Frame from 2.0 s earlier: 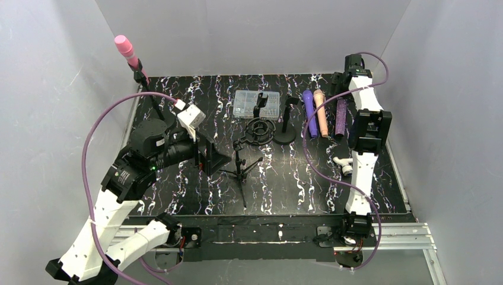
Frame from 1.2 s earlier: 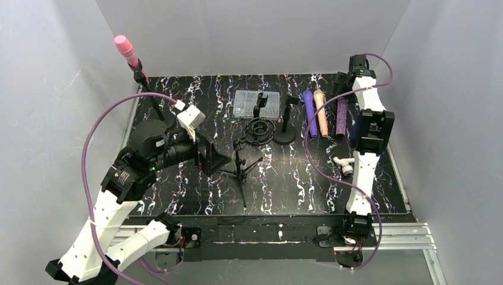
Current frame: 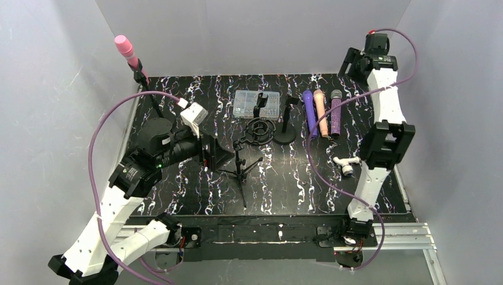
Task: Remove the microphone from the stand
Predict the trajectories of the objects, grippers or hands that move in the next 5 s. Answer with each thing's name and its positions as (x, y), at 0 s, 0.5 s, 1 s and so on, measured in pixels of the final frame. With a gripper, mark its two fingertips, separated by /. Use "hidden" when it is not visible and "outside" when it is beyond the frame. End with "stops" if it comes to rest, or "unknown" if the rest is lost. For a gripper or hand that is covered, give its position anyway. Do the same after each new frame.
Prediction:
black tripod stand with shock mount: (244, 157) (244, 157) (244, 157) (244, 156) (231, 149) (223, 137) (224, 118) (218, 106) stops
robot's left gripper: (218, 137)/(234, 154) (225, 134)/(240, 152) (237, 134)/(249, 149) (244, 137)/(248, 143) (232, 134)/(238, 140) (227, 110)/(234, 114) (222, 87)/(230, 89) (217, 81)/(224, 82) (209, 85)/(226, 87) (197, 79)/(222, 82) (154, 68)/(184, 66)
robot's right gripper: (340, 75)/(358, 82) (320, 82)/(342, 87) (313, 88)/(336, 92) (311, 88)/(334, 92) (310, 88)/(332, 92) (309, 88)/(331, 92) (308, 89)/(331, 92) (307, 89)/(330, 93) (305, 90)/(327, 93) (305, 90)/(327, 93) (303, 93)/(324, 96)

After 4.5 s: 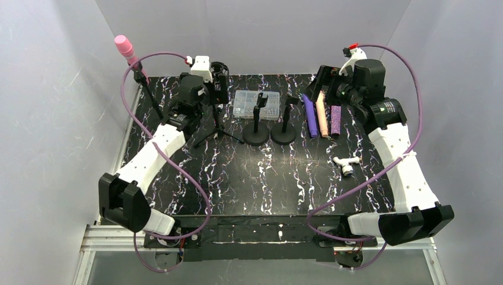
pink microphone: (132, 58) (132, 58) hidden hidden hidden hidden hidden hidden hidden (192, 116) (238, 125)
black round-base microphone stand: (154, 102) (154, 102) (155, 102) (155, 102) (155, 102) (154, 102) (154, 102) (144, 113) (162, 127) (207, 160) (237, 163)
robot's left gripper: (202, 83)/(226, 87) (171, 64)/(201, 65) (130, 84)/(158, 78) (117, 74)/(143, 66) (125, 66)/(150, 61) (124, 64)/(146, 60) (132, 64)/(141, 63) (131, 65)/(141, 64) (120, 69)/(130, 67) (154, 97)/(165, 98) (217, 124)/(223, 130)
robot's right gripper: (305, 90)/(327, 93) (304, 92)/(326, 95) (299, 98)/(321, 101) (296, 102)/(316, 104) (295, 105)/(315, 107) (293, 106)/(313, 107) (293, 106)/(313, 108) (291, 107)/(311, 108) (290, 107)/(310, 108) (291, 107)/(312, 108) (286, 110)/(306, 109)

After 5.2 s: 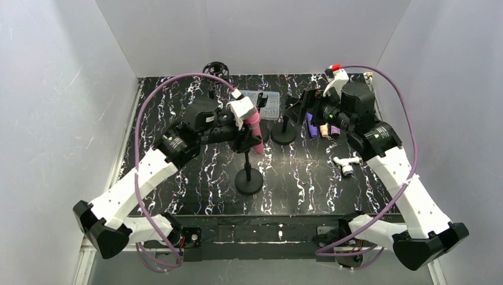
robot's left gripper: (258, 130)/(262, 139) (260, 121)/(264, 130) (259, 121)/(263, 129) (252, 110)/(264, 133) (241, 106)/(253, 130) (229, 115)/(242, 138) (230, 125)/(242, 147) (232, 126)/(244, 149) (234, 125)/(244, 149) (235, 127)/(245, 151) (236, 123)/(245, 145)
robot's right gripper: (286, 111)/(306, 109) (286, 122)/(306, 120) (281, 126)/(300, 123) (276, 119)/(295, 115) (264, 123)/(282, 113) (247, 128)/(266, 112) (232, 130)/(254, 112) (237, 120)/(259, 105) (238, 118)/(259, 104) (238, 116)/(258, 103) (241, 113)/(255, 105)

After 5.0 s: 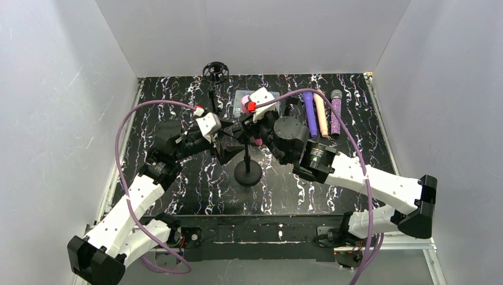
pink microphone: (253, 120) (253, 120) (253, 119) (257, 116) (266, 106) (273, 108) (297, 107) (331, 110) (346, 109) (349, 111) (350, 113)
robot's left gripper: (234, 123)/(244, 146) (238, 124)/(245, 145) (242, 131)/(244, 136) (241, 131)/(243, 137) (240, 129)/(244, 139) (237, 118)/(247, 141) (230, 106)/(243, 129) (215, 105)/(233, 123) (212, 119)/(230, 136) (209, 124)/(227, 142) (211, 126)/(229, 144)
robot's right gripper: (241, 114)/(255, 104) (241, 113)/(255, 105) (242, 113)/(256, 105) (243, 107)/(258, 99) (256, 96)/(272, 88) (264, 99)/(280, 91) (301, 86)/(317, 83) (337, 86)/(351, 87) (349, 86)/(362, 88) (351, 93)/(362, 94) (349, 101)/(359, 102)

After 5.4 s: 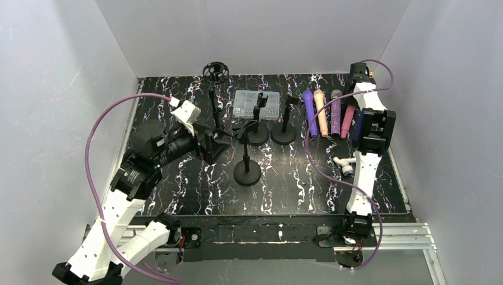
robot's left gripper: (212, 126)/(230, 144) (214, 126)/(232, 144) (215, 126)/(232, 144) (215, 126)/(232, 143) (217, 126)/(234, 143) (211, 129)/(230, 143) (223, 140)/(237, 157) (241, 129)/(251, 148) (249, 130)/(254, 144) (250, 132)/(253, 141) (248, 131)/(252, 139)
robot's right gripper: (348, 105)/(359, 107) (349, 104)/(363, 107) (348, 104)/(363, 108) (349, 98)/(365, 103) (353, 93)/(372, 101) (358, 75)/(379, 88) (327, 92)/(347, 102) (305, 112)/(323, 118) (299, 117)/(315, 121) (291, 126)/(306, 127) (277, 144)/(292, 141)

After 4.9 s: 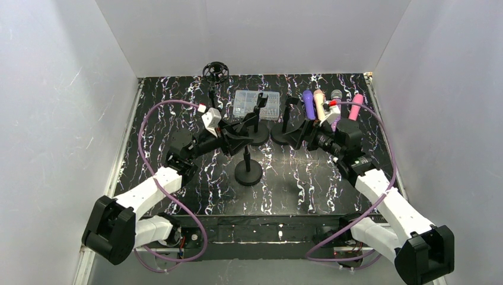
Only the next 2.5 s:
robot's left gripper: (249, 130)/(253, 138) (247, 131)/(252, 143) (245, 133)/(250, 150) (249, 134)/(253, 146) (253, 134)/(254, 138) (252, 127)/(254, 130)
robot's right gripper: (283, 135)/(298, 134) (275, 145)/(289, 141) (274, 146)/(289, 141) (273, 146)/(289, 141) (273, 147)/(288, 142) (266, 155)/(280, 147)

